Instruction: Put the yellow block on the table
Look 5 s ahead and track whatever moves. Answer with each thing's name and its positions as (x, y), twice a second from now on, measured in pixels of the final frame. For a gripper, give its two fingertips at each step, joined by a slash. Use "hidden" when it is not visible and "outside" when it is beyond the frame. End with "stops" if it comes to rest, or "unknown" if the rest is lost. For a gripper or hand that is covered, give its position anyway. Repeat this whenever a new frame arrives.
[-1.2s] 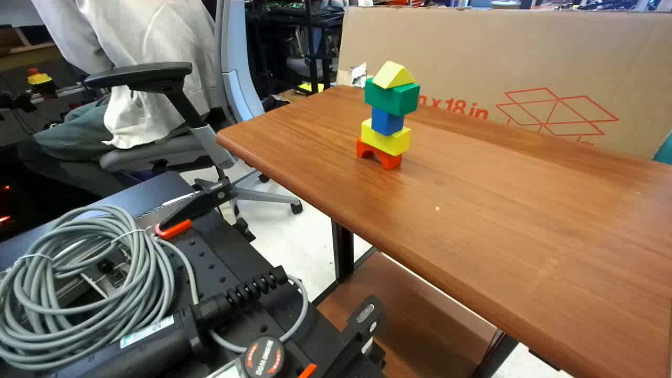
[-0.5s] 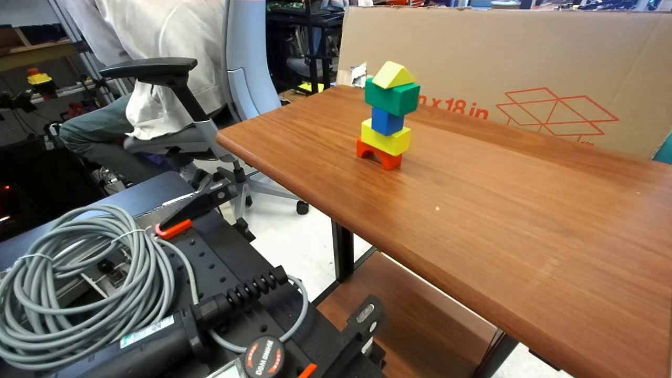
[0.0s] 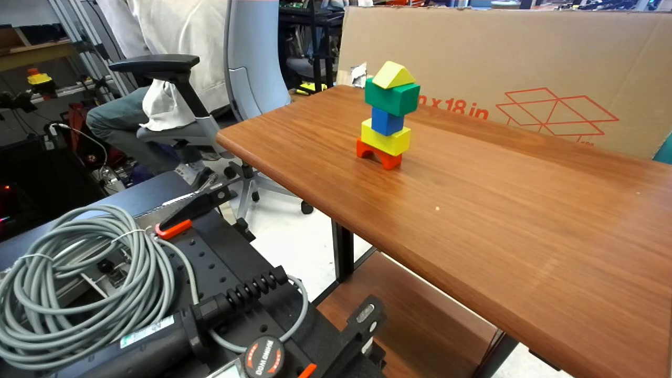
yellow triangular block: (393, 76) (393, 76) (393, 76) (393, 76) (393, 76) (393, 76) (391, 75) (389, 74) (392, 69) (445, 59) (477, 97)
black robot gripper: outside outside outside (340, 2)/(398, 17) (351, 13)/(409, 37) (356, 35)/(407, 58) (368, 51)/(404, 69) (380, 67)/(402, 80) (386, 65)/(404, 76) (436, 57)/(461, 67) (468, 94)/(493, 105)

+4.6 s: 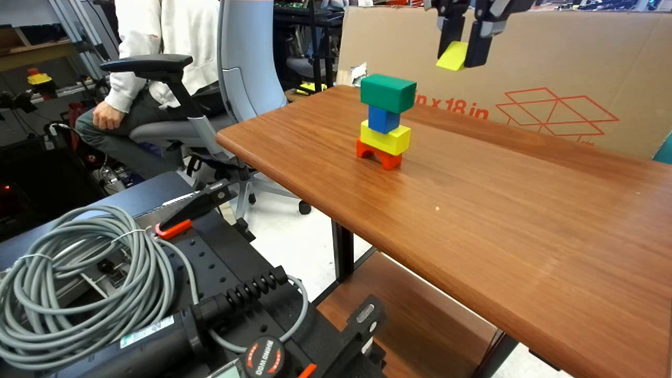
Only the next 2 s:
yellow triangular block: (457, 57) (482, 107) (508, 158) stops
black robot gripper: (447, 56)/(474, 65) (473, 104)/(498, 115) (499, 152)/(522, 166) (492, 103)/(538, 119) (486, 54)/(554, 71)

